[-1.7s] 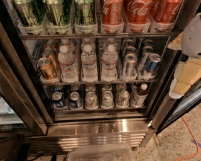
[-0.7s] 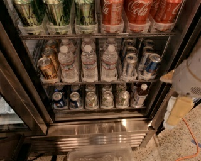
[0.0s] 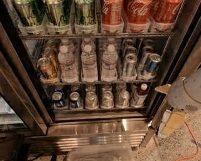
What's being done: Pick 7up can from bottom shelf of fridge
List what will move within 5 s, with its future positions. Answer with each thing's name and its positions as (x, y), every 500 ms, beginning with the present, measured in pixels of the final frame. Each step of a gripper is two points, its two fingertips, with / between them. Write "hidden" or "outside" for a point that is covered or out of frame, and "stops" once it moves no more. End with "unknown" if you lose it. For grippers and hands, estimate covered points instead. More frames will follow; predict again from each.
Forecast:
robot gripper: (155, 89)/(159, 136) (149, 98)/(151, 143) (143, 104)/(142, 147) (139, 106)/(139, 148) (138, 106)/(133, 144) (139, 104)/(127, 138) (140, 102)/(122, 132) (141, 101)/(119, 127) (139, 99)/(117, 123) (137, 98)/(115, 119) (134, 98)/(115, 114)

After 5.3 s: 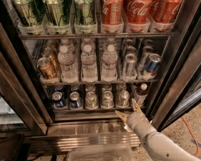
robot gripper: (133, 98)/(115, 111) (134, 98)/(115, 109) (135, 97)/(116, 106) (132, 97)/(118, 103) (131, 96)/(118, 101) (131, 95)/(117, 100) (131, 94)/(116, 99) (131, 93)/(117, 99) (131, 92)/(118, 99) (130, 89)/(118, 98) (129, 92)/(117, 104)

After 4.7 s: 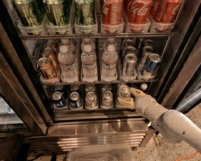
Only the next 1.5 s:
7up can: (124, 94) (123, 100) (123, 106) (122, 111)
robot gripper: (130, 88)/(117, 98) (129, 94)/(117, 106) (128, 100)/(117, 114) (127, 104)/(117, 119)

